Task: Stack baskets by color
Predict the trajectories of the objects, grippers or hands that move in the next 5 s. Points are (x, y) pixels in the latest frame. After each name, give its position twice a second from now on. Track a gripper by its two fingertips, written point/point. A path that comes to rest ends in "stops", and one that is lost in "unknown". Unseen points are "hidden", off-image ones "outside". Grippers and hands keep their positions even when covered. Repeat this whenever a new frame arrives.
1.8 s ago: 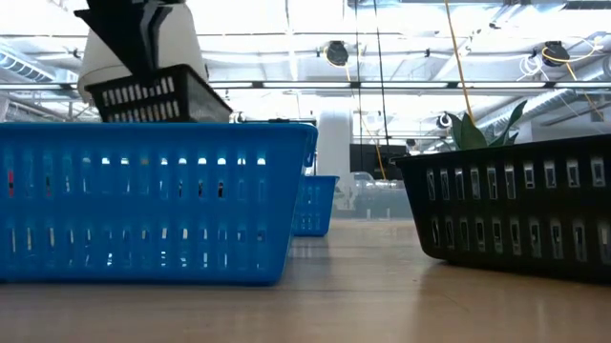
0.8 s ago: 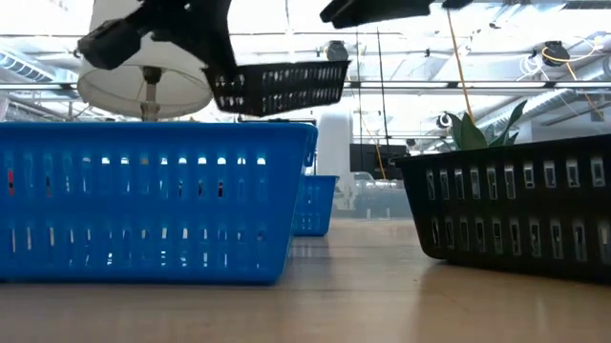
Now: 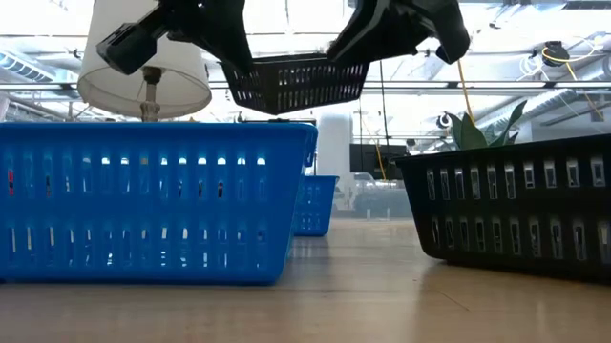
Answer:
black slotted plastic basket: (296, 83) (305, 89) (305, 84) (317, 84) (344, 72) (371, 60) (415, 58) (467, 74) (484, 79) (478, 72) (473, 64)
robot's left gripper: (249, 72)/(247, 73) (257, 69)/(256, 70) (258, 69)/(256, 70) (276, 61)/(273, 64) (288, 58)/(285, 61) outside/(285, 1) outside outside outside outside outside
robot's right gripper: (333, 70)/(329, 64) (340, 79)/(338, 76) (343, 82)/(337, 74) (346, 86)/(344, 82) (348, 87)/(347, 87) (368, 68)/(368, 68) (414, 43)/(414, 44) (438, 48)/(438, 48) (464, 62)/(464, 62) (455, 55)/(455, 55) (458, 42)/(458, 42)

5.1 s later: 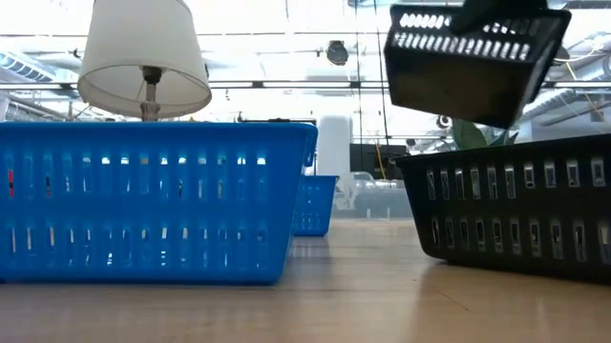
black slotted plastic basket: (472, 63) (457, 50) (445, 38) (449, 27) (465, 16) (479, 3) (468, 8) (467, 2) (469, 0) (487, 14) (526, 33)
robot's right gripper: (451, 33)/(451, 33) (426, 5)/(426, 6) (425, 5)/(425, 6) outside outside outside outside outside outside outside outside

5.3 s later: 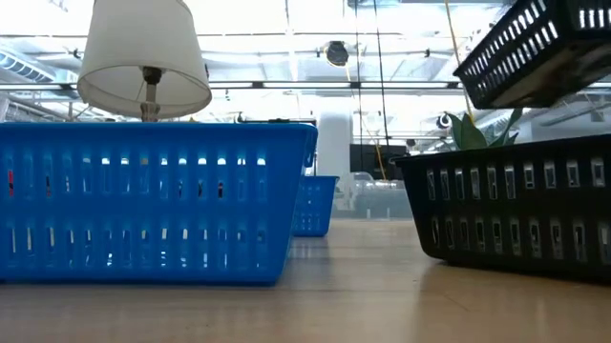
black slotted plastic basket: (552, 46) (544, 129) (496, 135) (511, 162) (514, 171) (517, 180) (520, 193) (520, 198) stops
robot's right gripper: outside (594, 110)/(594, 110) (549, 121)/(549, 121) (557, 142)/(557, 141) (553, 141)/(553, 141) (550, 149)/(546, 148) (551, 154)/(538, 151) (554, 148)/(524, 144) (546, 139)/(543, 139) (542, 135)/(541, 135) (542, 152)/(542, 152)

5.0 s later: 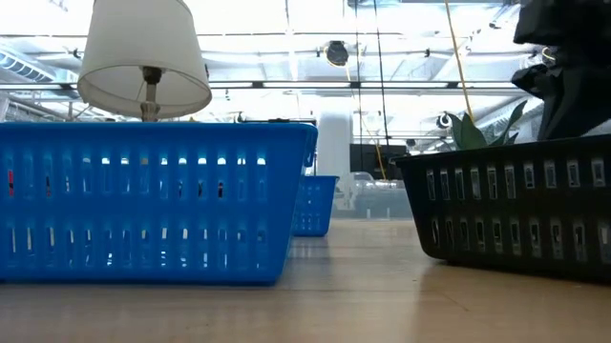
robot's right gripper: (542, 152)/(542, 152) (538, 151)/(538, 151) (539, 166)/(539, 166) (527, 174)/(527, 174) (528, 176)/(527, 176) (518, 160)/(518, 160) (467, 171)/(467, 171) (464, 194)/(464, 194) (454, 211)/(454, 211) (449, 209)/(449, 209) (446, 208)/(445, 208)

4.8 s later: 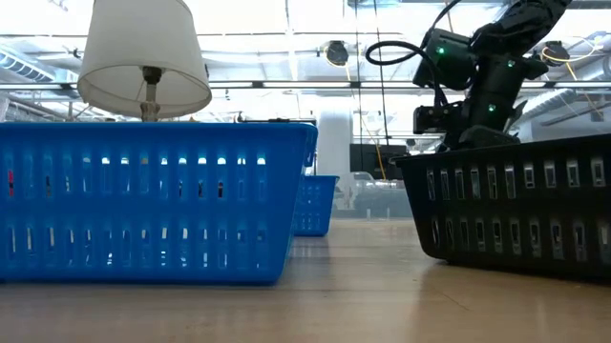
blue slotted plastic basket: (143, 202) (143, 202) (143, 202) (143, 202) (143, 202) (143, 202) (143, 202) (143, 202) (143, 202) (160, 122) (218, 3)
robot's left gripper: outside outside outside outside outside (181, 48)/(117, 1) (157, 86)/(77, 39) (145, 115)/(66, 88) (131, 155)/(79, 156) (117, 54)/(113, 52) outside
robot's right gripper: (445, 208)/(445, 208) (453, 189)/(453, 189) (474, 124)/(474, 124) (505, 15)/(504, 15) outside outside outside (524, 10)/(523, 10) (521, 2)/(521, 3) outside outside

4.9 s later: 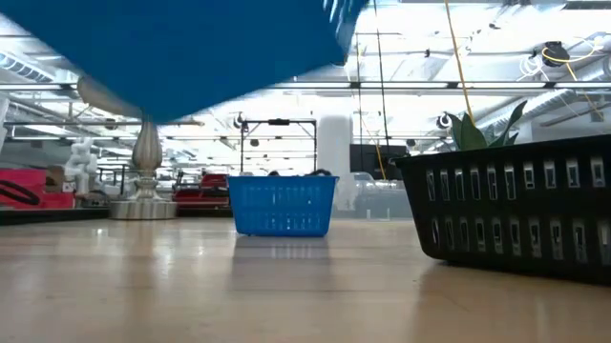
blue slotted plastic basket: (186, 10) (253, 0) (284, 0) (297, 0) (309, 0) (323, 7) (336, 19) (347, 32) (351, 40) stops
robot's right gripper: outside outside outside outside outside outside outside (372, 6)/(372, 6) (372, 9)/(371, 10) (374, 12)/(374, 13) (374, 14)/(374, 14)

